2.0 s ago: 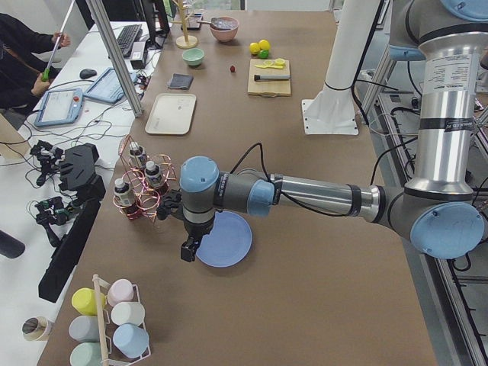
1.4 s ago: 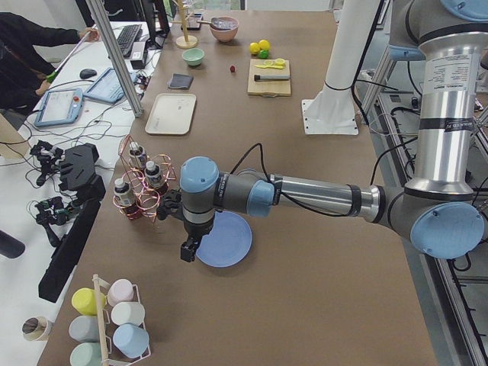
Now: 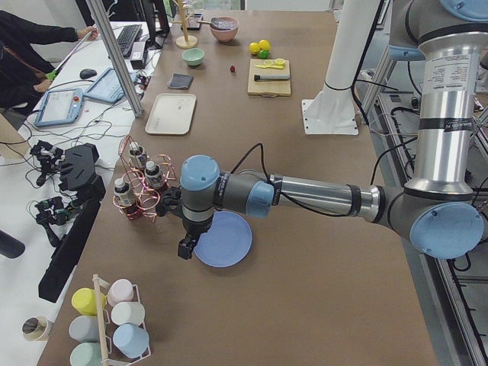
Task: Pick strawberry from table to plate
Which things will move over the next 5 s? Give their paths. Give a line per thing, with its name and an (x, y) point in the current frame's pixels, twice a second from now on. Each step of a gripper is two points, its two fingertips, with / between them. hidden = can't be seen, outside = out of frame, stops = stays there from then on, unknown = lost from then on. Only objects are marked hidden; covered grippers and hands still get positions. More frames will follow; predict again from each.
robot's left gripper: (188, 256)/(203, 233) (189, 257)/(204, 233) (193, 260)/(208, 236) (196, 258)/(210, 234) (196, 258)/(210, 234) (192, 268)/(203, 243) (199, 274)/(209, 250) (207, 276)/(216, 252) (212, 274)/(220, 251) (213, 272)/(221, 251) (215, 272)/(221, 255)
robot's right gripper: (244, 1)/outside (243, 1)/outside (244, 1)/outside (244, 1)/outside (243, 1)/outside (239, 5)/outside (233, 17)/(235, 12) (230, 27)/(233, 22) (228, 30)/(231, 24) (227, 32)/(230, 26) (226, 34)/(229, 28)

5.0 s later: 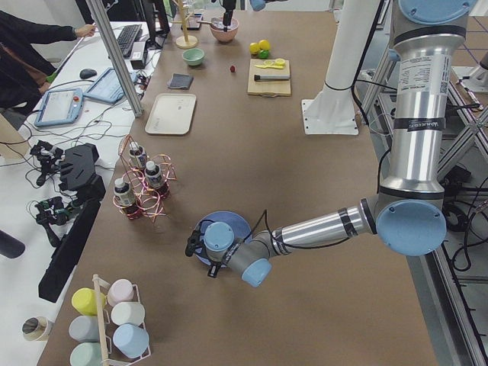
blue plate: (223, 239) (220, 215) (216, 191) (223, 162) (232, 131) (241, 114) (247, 108) stops
robot's left gripper: (215, 271)/(221, 255) (217, 258)/(218, 255) (209, 217)/(209, 216) (213, 179)/(213, 178) (231, 148)/(231, 147) (245, 130)/(245, 129) (253, 124)/(253, 123) (254, 123)/(254, 123) (254, 124)/(254, 123) (254, 129)/(250, 115) (246, 132)/(243, 116)
robot's right gripper: (226, 34)/(229, 28) (227, 36)/(230, 31) (226, 37)/(229, 31) (227, 40)/(230, 34) (226, 51)/(230, 44) (227, 61)/(230, 54) (230, 66)/(233, 58) (230, 71)/(233, 63) (231, 73)/(234, 65) (231, 73)/(232, 70) (227, 69)/(228, 67)

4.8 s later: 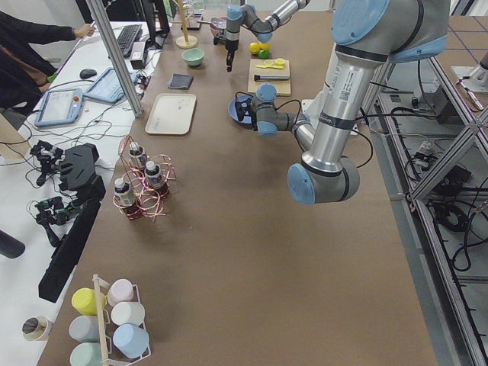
red strawberry: (230, 69) (233, 74) (236, 78) (242, 87) (249, 97) (251, 104) (251, 109) stops
robot's left gripper: (252, 129)/(248, 113) (236, 140)/(238, 124) (217, 149)/(222, 132) (201, 165)/(209, 148) (195, 189)/(205, 171) (189, 205)/(201, 186) (187, 208)/(199, 189) (188, 207)/(200, 187) (181, 220)/(194, 198) (181, 239)/(193, 214) (185, 253)/(197, 228)
robot's right gripper: (229, 72)/(230, 70) (227, 68)/(228, 66) (235, 80)/(236, 78) (245, 94)/(246, 91) (249, 102)/(250, 99) (252, 109)/(253, 105) (251, 113)/(251, 110) (250, 103)/(252, 95) (241, 68)/(244, 58) (234, 31)/(233, 23) (238, 10)/(237, 3)

